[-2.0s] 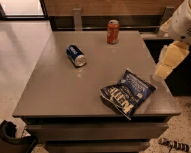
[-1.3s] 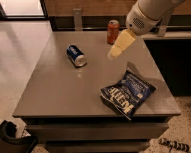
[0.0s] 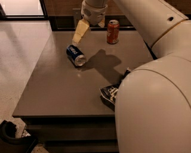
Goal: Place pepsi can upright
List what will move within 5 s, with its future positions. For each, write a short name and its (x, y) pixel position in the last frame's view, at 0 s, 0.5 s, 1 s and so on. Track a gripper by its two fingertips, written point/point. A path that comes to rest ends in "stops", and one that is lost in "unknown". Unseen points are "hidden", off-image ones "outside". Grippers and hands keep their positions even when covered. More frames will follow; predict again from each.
robot gripper with yellow fingers: (74, 45)/(101, 27) (68, 44)/(99, 30) (62, 43)/(97, 33) (55, 42)/(94, 35) (49, 42)/(90, 36) (50, 42)/(90, 37) (54, 43)/(93, 38) (54, 46)/(92, 40) (54, 49)/(91, 43) (55, 51)/(90, 44) (56, 53)/(92, 46)

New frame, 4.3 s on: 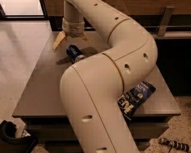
blue pepsi can: (76, 56) (76, 56) (76, 56) (76, 56) (75, 55) (74, 54) (80, 54) (88, 55) (97, 53) (97, 42) (95, 32)
robot gripper with yellow fingers: (54, 51)/(90, 44) (56, 53)/(91, 45) (57, 55)/(92, 46) (65, 58)/(85, 51) (67, 59)/(81, 52) (67, 59)/(80, 52) (73, 58)/(85, 52) (81, 58)/(94, 52) (89, 55)/(103, 49) (89, 43)/(103, 38) (87, 33)/(99, 27)

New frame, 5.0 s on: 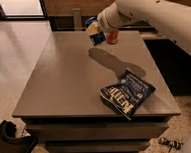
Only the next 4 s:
blue pepsi can: (95, 32) (91, 33) (87, 34) (84, 37) (82, 40) (82, 43) (82, 46) (81, 46) (80, 47)
robot gripper with yellow fingers: (87, 33)/(99, 27) (83, 34)/(95, 28) (78, 35)/(91, 28) (76, 39)/(89, 30) (74, 43)/(87, 34) (74, 45)/(87, 37) (74, 48)/(87, 40) (73, 48)/(86, 40) (71, 50)/(84, 40)

